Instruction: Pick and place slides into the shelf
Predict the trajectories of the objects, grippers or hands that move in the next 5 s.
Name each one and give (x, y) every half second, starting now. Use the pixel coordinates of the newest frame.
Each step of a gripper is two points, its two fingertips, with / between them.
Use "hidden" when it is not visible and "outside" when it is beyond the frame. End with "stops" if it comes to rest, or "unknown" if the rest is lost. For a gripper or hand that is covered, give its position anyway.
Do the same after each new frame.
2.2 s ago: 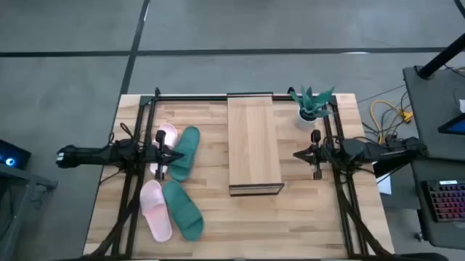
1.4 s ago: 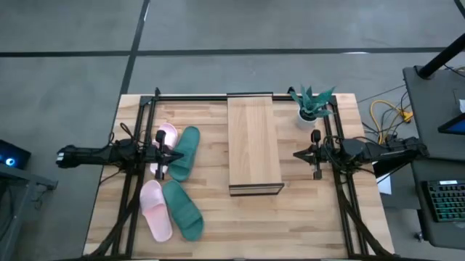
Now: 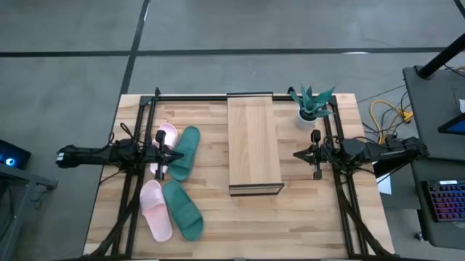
robot's left gripper: (184, 157)/(184, 157) (184, 157)/(184, 157) (184, 157)/(184, 157) (184, 157)/(184, 157) (184, 157)/(184, 157) (184, 156)/(184, 156) (181, 151)/(181, 151) (183, 144)/(183, 153) (194, 147)/(194, 157) (192, 153)/(193, 161) (180, 160)/(182, 169)
robot's right gripper: (293, 154)/(293, 154) (293, 154)/(293, 154) (293, 154)/(293, 154) (293, 154)/(293, 154) (293, 154)/(293, 154) (295, 151)/(295, 151) (298, 147)/(298, 147) (293, 142)/(295, 133) (287, 141)/(290, 130) (282, 144)/(284, 133) (282, 139)/(285, 129)

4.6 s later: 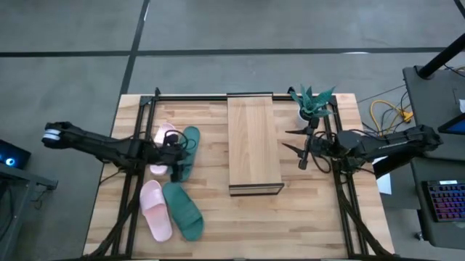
green slide sandal: (185, 154) (185, 154) (185, 154) (185, 154) (186, 152) (193, 144) (206, 139) (216, 147) (220, 150) stops
robot's left gripper: (190, 156)/(191, 165) (180, 161)/(182, 170) (179, 159)/(180, 167) (179, 154)/(180, 161) (180, 155)/(180, 155) (181, 139)/(181, 139) (194, 139)/(194, 139) (201, 147)/(201, 147) (207, 148)/(207, 148) stops
robot's right gripper: (282, 142)/(284, 132) (282, 139)/(285, 129) (282, 139)/(285, 129) (282, 139)/(285, 129) (282, 139)/(285, 129) (283, 136)/(287, 126) (279, 145)/(281, 134) (254, 145)/(254, 135) (229, 153)/(225, 145) (222, 156)/(217, 149) (221, 155)/(218, 149)

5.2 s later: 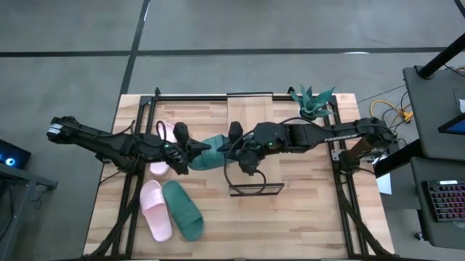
green slide sandal: (222, 151) (222, 149) (224, 136) (228, 124) (236, 115) (243, 111) (248, 104) (249, 106) stops
robot's left gripper: (210, 147)/(210, 147) (212, 146)/(212, 147) (202, 130)/(204, 140) (197, 130)/(199, 142) (192, 129)/(194, 141) (191, 128)/(193, 140) (192, 129)/(194, 141) stops
robot's right gripper: (221, 155)/(218, 151) (220, 152)/(220, 152) (221, 135)/(221, 135) (226, 125)/(226, 124) (232, 109)/(232, 109) (240, 106)/(240, 106) (244, 99)/(244, 99) (245, 100)/(244, 100) (249, 104)/(247, 98) (254, 99)/(254, 91) (265, 114)/(265, 114)

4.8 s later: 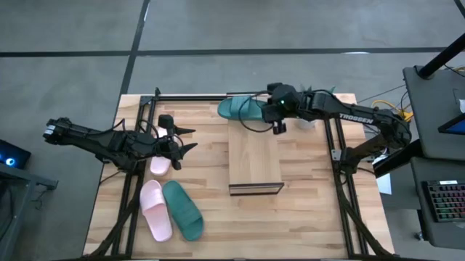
robot's right gripper: (263, 111)/(263, 107) (261, 125)/(261, 125) (262, 123)/(262, 123) (264, 117)/(264, 117) (262, 118)/(262, 118) (242, 124)/(242, 124) (236, 125)/(236, 125) (235, 119)/(235, 119) (235, 115)/(235, 115) (237, 114)/(237, 114) (238, 113)/(237, 110)

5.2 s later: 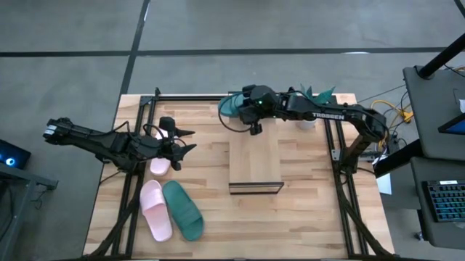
green slide sandal: (183, 210) (183, 210) (183, 210) (183, 210) (183, 210) (183, 210) (183, 210) (183, 212) (186, 203) (194, 170) (201, 137)
robot's left gripper: (194, 133)/(196, 143) (194, 139)/(196, 151) (182, 177)/(184, 184) (180, 194)/(183, 200) (178, 206)/(182, 212) (179, 208)/(183, 215) (179, 213)/(181, 217) (177, 218)/(177, 218) (181, 210)/(181, 211) (191, 182)/(191, 182) (201, 152)/(201, 152)
robot's right gripper: (237, 114)/(237, 109) (241, 105)/(241, 101) (245, 107)/(245, 103) (246, 109)/(246, 106) (247, 110)/(247, 107) (247, 110)/(247, 107) (248, 110)/(248, 108) (248, 110)/(248, 108) (247, 117)/(247, 114) (238, 134)/(238, 132) (241, 123)/(241, 120)

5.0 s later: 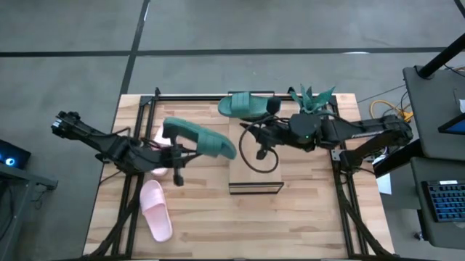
green slide sandal: (201, 137) (199, 125) (206, 125) (211, 127) (220, 122) (232, 116) (234, 119) (239, 118) (238, 120) stops
robot's left gripper: (201, 152)/(201, 152) (202, 138)/(202, 138) (211, 138)/(211, 138) (215, 140)/(215, 140) (210, 135)/(214, 143) (212, 135)/(214, 141) (193, 116)/(200, 126) (198, 126)/(203, 140) (202, 128)/(204, 143) (206, 121)/(210, 135) (213, 122)/(216, 135)
robot's right gripper: (241, 123)/(241, 120) (242, 134)/(244, 119) (242, 138)/(244, 122) (243, 131)/(243, 127) (252, 120)/(252, 118) (260, 112)/(261, 110) (265, 110)/(265, 109) (265, 110)/(265, 109) (263, 111)/(263, 110) (260, 114)/(260, 112) (259, 113)/(259, 112)

